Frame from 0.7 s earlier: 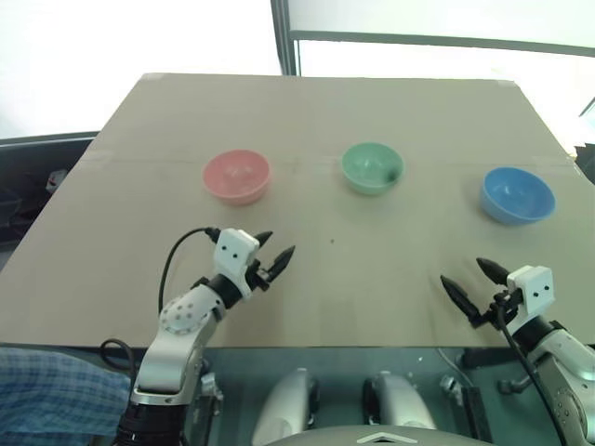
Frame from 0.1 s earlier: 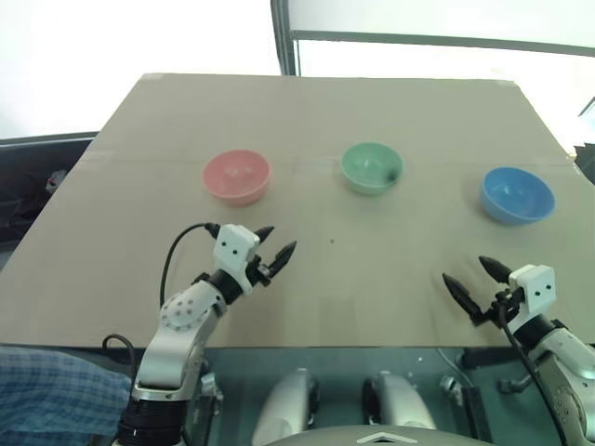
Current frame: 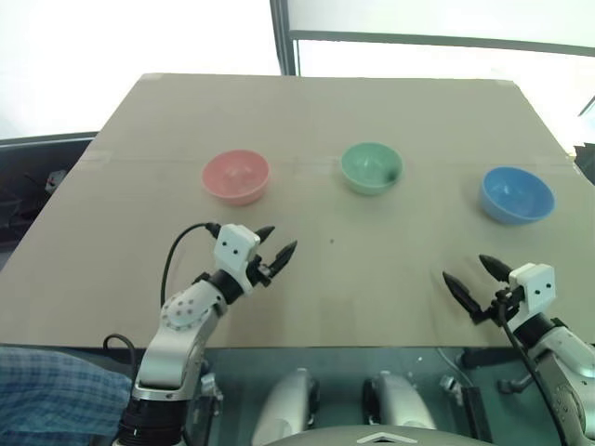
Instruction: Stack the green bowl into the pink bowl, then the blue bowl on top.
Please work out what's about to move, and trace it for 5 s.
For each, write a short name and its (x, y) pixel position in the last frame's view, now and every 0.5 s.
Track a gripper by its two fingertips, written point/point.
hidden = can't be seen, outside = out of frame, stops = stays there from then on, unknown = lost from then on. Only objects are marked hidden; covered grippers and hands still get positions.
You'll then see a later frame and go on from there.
pink bowl: (236, 177) (236, 177) (236, 177) (233, 177) (221, 177) (308, 214) (338, 226) (337, 227) (337, 227) (332, 228) (330, 229)
left gripper: (275, 226)/(297, 241) (282, 222)/(303, 237) (266, 205)/(288, 219) (240, 186)/(260, 198) (238, 194)/(249, 203) (313, 241)/(318, 249) (338, 244)/(332, 277) (310, 169)/(331, 204) (254, 189)/(282, 218) (236, 207)/(261, 236) (233, 215)/(257, 245)
right gripper: (479, 255)/(443, 271) (453, 237)/(417, 261) (432, 223)/(398, 252) (419, 214)/(386, 245) (421, 213)/(388, 243) (423, 213)/(389, 242) (427, 212)/(392, 240) (437, 209)/(403, 238) (442, 176)/(412, 209) (397, 160)/(383, 198) (369, 163)/(364, 192)

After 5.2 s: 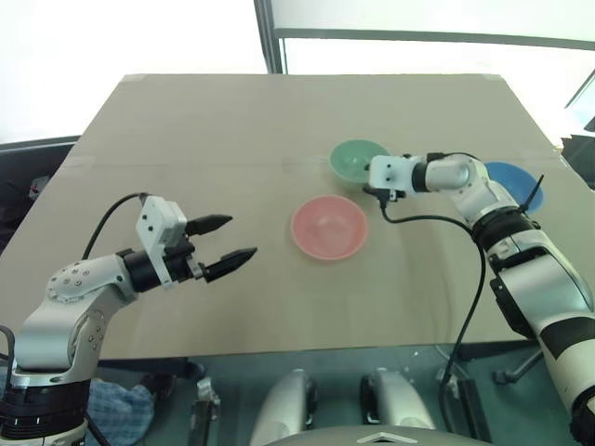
green bowl: (361, 165) (362, 151) (347, 183) (332, 216) (337, 224) stops
blue bowl: (508, 189) (508, 189) (508, 189) (509, 190) (516, 194) (516, 194) (522, 188) (501, 179) (435, 177) (366, 183) (338, 194)
left gripper: (233, 217)/(258, 248) (237, 217)/(261, 248) (246, 216)/(268, 247) (254, 214)/(275, 246) (266, 215)/(285, 248) (282, 210)/(298, 247) (287, 211)/(302, 248) (286, 212)/(302, 249) (282, 203)/(298, 241) (274, 197)/(292, 234) (267, 200)/(287, 236)
right gripper: (364, 168)/(363, 189) (361, 177)/(360, 182) (356, 199)/(359, 213) (352, 221)/(359, 243) (421, 182)/(418, 204) (496, 192)/(488, 209) (509, 203)/(503, 212) (489, 203)/(484, 208) (435, 208)/(432, 215) (373, 219)/(372, 227) (372, 220)/(370, 231)

